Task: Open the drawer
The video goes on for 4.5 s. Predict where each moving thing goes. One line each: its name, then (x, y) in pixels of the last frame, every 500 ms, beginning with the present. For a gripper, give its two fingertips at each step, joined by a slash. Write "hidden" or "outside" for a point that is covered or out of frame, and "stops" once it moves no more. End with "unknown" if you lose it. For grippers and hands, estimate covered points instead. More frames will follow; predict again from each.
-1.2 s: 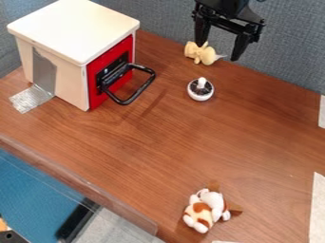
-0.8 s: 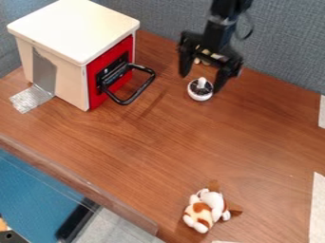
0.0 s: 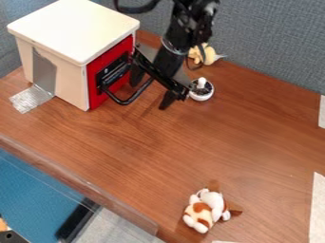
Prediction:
red-fronted wooden drawer: (91, 64) (92, 63) (92, 62) (91, 62) (91, 62) (91, 62) (100, 65) (121, 73) (126, 76) (126, 76)
round red toy: hidden hidden hidden hidden hidden hidden hidden (117, 64) (122, 67) (123, 67)
black robot gripper: (133, 86)/(161, 109) (137, 93)/(161, 114) (137, 91)/(161, 110) (134, 91)/(156, 108) (129, 92)/(146, 106) (126, 94)/(138, 104) (138, 97)/(146, 103) (162, 102)/(170, 108) (168, 103)/(180, 110) (169, 98)/(187, 110)

